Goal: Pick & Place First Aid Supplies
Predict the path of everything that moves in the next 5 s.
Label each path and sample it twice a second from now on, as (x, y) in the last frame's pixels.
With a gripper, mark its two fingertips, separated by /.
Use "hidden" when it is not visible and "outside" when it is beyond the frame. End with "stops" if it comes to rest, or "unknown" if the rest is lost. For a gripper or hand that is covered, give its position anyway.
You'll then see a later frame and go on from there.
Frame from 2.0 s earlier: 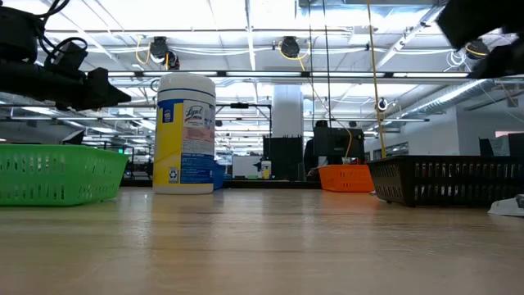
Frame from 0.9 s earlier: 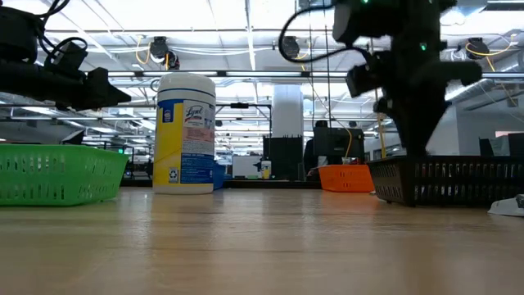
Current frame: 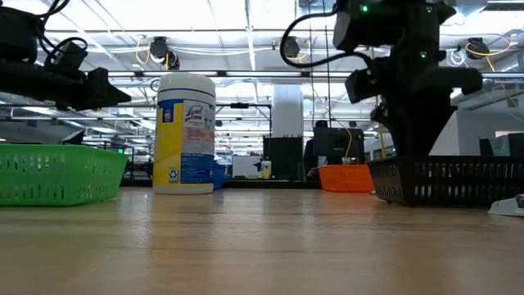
white first aid packet: (509, 207) (509, 207) (509, 207) (510, 208) (511, 210) hidden hidden (459, 124) hidden hidden hidden
robot's right gripper: (416, 160)/(406, 160) (437, 139)/(409, 141) (498, 128)/(455, 129) outside/(511, 157) outside/(519, 200) outside outside (478, 117)/(477, 118) (450, 149)/(449, 149) (454, 170)/(451, 170) (460, 166)/(446, 164)

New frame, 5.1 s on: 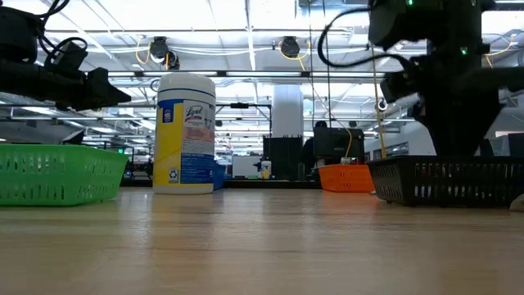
robot's right gripper: (458, 157)/(444, 156) (456, 120)/(452, 122) outside/(522, 117) outside outside outside outside outside outside (472, 116)/(471, 116) (431, 138)/(430, 138)

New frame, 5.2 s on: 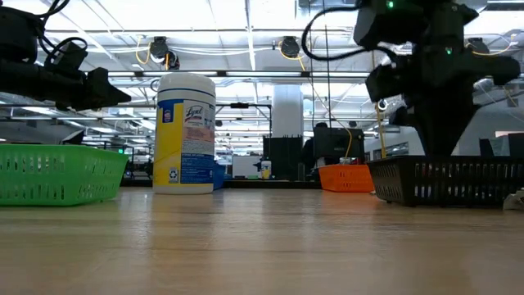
wrapped gauze bandage: (517, 201) (517, 201) (517, 201) (517, 201) (518, 201) (519, 202) (521, 204) hidden hidden (442, 109) hidden
robot's right gripper: (433, 158)/(433, 158) (434, 168)/(431, 168) (462, 149)/(440, 151) (513, 111)/(471, 117) outside outside outside outside outside (463, 111)/(462, 111) (438, 142)/(437, 142)

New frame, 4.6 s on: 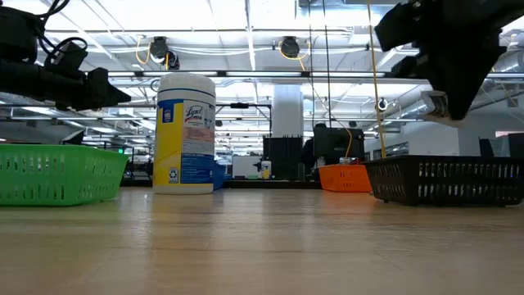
robot's right gripper: (454, 114)/(453, 114) (441, 154)/(440, 154) (440, 167)/(438, 166) (446, 156)/(430, 154) (433, 132)/(439, 134) outside outside outside outside outside outside

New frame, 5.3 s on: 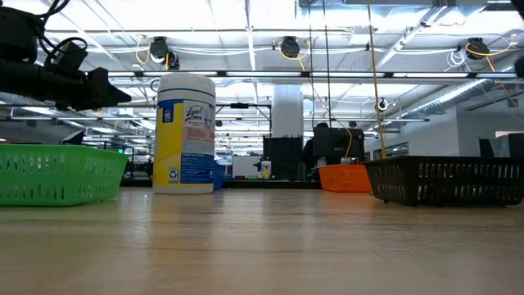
flat white packet: hidden (510, 140) (460, 148) hidden hidden hidden hidden hidden hidden hidden hidden
robot's right gripper: outside (522, 129)/(522, 129) (452, 139)/(452, 139) (430, 166)/(430, 166) (425, 164)/(416, 164) (426, 123)/(411, 129) outside/(499, 120) outside outside outside outside

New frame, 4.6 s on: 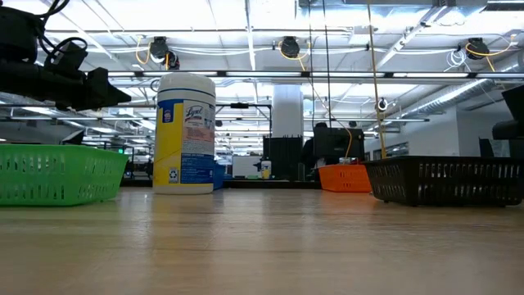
robot's right gripper: outside outside outside (491, 120)/(490, 121) (447, 137)/(446, 137) (444, 162)/(440, 162) (439, 141)/(428, 141) (445, 123)/(450, 124) outside outside outside

